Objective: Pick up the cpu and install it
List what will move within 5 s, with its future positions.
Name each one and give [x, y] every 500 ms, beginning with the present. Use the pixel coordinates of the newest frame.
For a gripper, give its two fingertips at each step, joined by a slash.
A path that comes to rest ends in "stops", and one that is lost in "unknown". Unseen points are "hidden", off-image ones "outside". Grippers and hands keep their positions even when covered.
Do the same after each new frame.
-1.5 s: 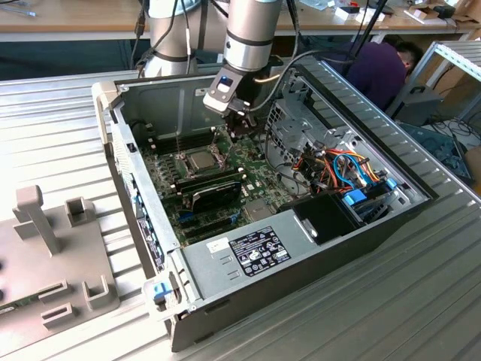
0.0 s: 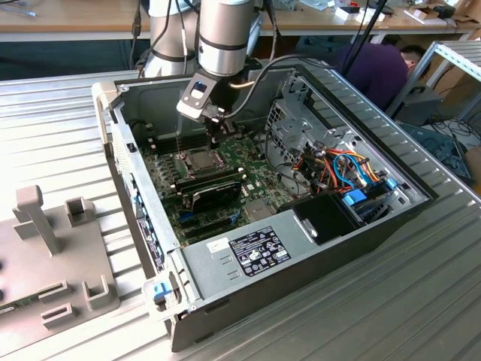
gripper: [214, 145]/[214, 145] [207, 148]/[207, 148] [201, 149]/[201, 149] stops

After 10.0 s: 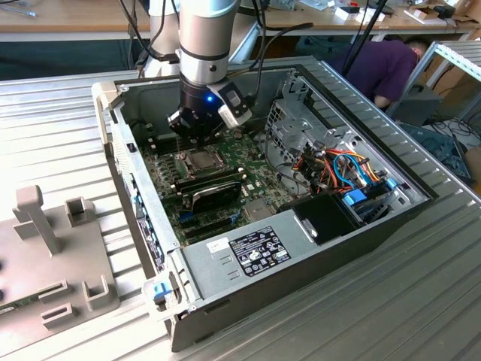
gripper: [200, 146]/[199, 146] [199, 147]/[198, 147] [195, 148]/[195, 148] [194, 148]/[194, 148] [193, 152]/[193, 152] [193, 154]/[193, 154] stops

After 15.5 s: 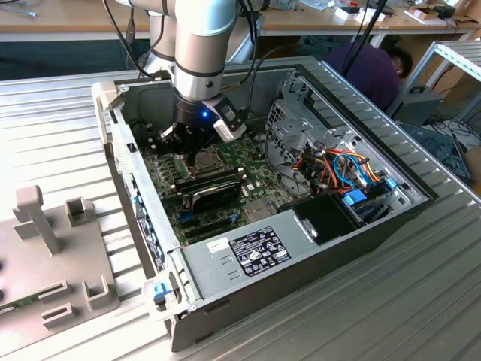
gripper: [191, 161]/[190, 161] [191, 161]/[190, 161] [191, 159]/[191, 159] [191, 156]/[191, 156] [192, 152]/[191, 152] [192, 150]/[192, 150] [191, 150]/[191, 150] [188, 151]/[188, 151] [188, 148]/[188, 149] [189, 143]/[189, 143] [190, 137]/[189, 137]

